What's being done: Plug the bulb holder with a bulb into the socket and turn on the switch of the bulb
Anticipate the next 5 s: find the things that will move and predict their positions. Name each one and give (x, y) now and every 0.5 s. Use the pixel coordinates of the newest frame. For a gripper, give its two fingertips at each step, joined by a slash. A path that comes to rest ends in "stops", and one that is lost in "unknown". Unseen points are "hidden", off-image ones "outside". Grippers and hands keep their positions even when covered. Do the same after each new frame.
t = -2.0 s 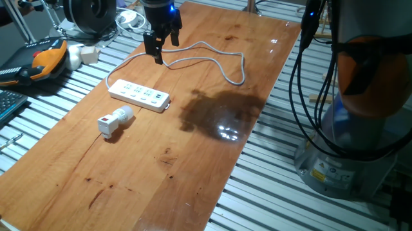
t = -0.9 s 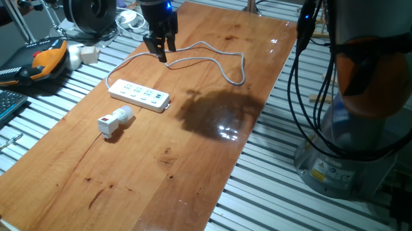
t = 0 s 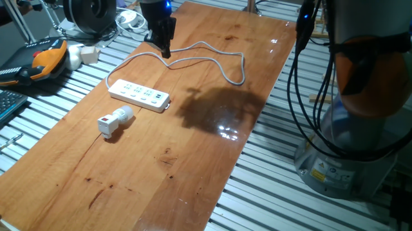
gripper: (166, 56)/(166, 56) (164, 56)/(164, 56) (163, 58)/(163, 58) (163, 59)/(163, 59) (162, 61)/(162, 61) (162, 61)/(162, 61) (162, 61)/(162, 61) (163, 63)/(163, 63) (164, 64)/(164, 64) (163, 65)/(163, 65) (163, 69)/(163, 69)

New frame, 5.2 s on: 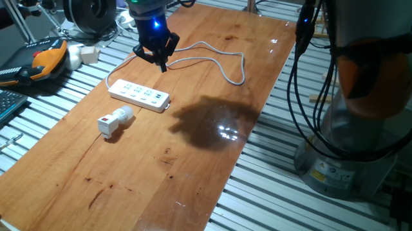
gripper: (163, 69)/(163, 69) (159, 72)/(159, 72) (157, 76)/(157, 76) (156, 81)/(156, 81) (154, 85)/(154, 85) (151, 86)/(151, 86) (147, 90)/(147, 90) (144, 89)/(144, 89) (143, 89)/(143, 89) (143, 89)/(143, 89) (138, 93)/(138, 93)

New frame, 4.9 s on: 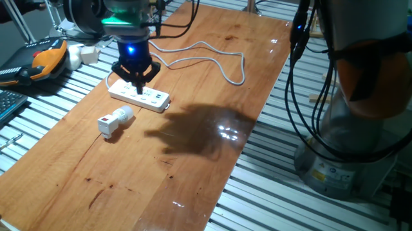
gripper: (140, 91)/(140, 91) (132, 100)/(132, 100) (121, 105)/(121, 105) (117, 110)/(117, 110) (116, 111)/(116, 111) (117, 111)/(117, 111) (114, 112)/(114, 112) (109, 116)/(109, 116) (101, 118)/(101, 118) (105, 115)/(105, 115) (108, 113)/(109, 114)

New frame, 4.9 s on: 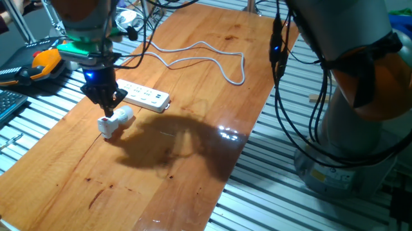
gripper: (109, 114)/(109, 114) (102, 111)/(111, 115) (95, 110)/(113, 117) (94, 111)/(112, 119) (97, 110)/(114, 118) (97, 108)/(118, 119) (97, 111)/(119, 121) (96, 113)/(118, 122) (97, 116)/(117, 124) (98, 118)/(116, 125) (98, 119)/(116, 126)

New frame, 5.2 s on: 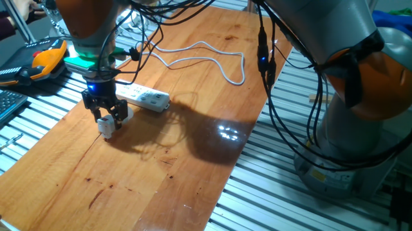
white bulb holder with bulb: (115, 121) (115, 121) (115, 121) (115, 122) (116, 122) (114, 120) (108, 114) (110, 105) stops
gripper: (99, 120)/(116, 127) (99, 122)/(117, 128) (99, 123)/(116, 129) (99, 124)/(117, 130) (102, 127)/(115, 131) (101, 127)/(112, 131) (95, 120)/(108, 124) (98, 111)/(111, 115) stops

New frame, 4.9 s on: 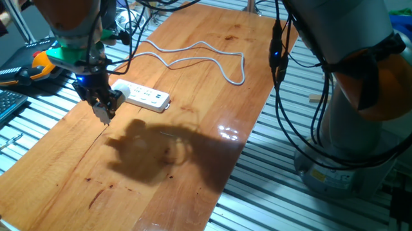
white bulb holder with bulb: (110, 103) (104, 111) (102, 115) (104, 108) (104, 108) (106, 106) (114, 95) (123, 85) (134, 76) (147, 70) (155, 66)
gripper: (98, 110)/(110, 115) (91, 119)/(103, 124) (89, 122)/(102, 126) (92, 115)/(105, 119) (92, 115)/(104, 119) (92, 115)/(105, 119) (98, 106)/(110, 110) (107, 92)/(119, 96) (122, 84)/(134, 88) (137, 75)/(148, 79) (144, 73)/(154, 77)

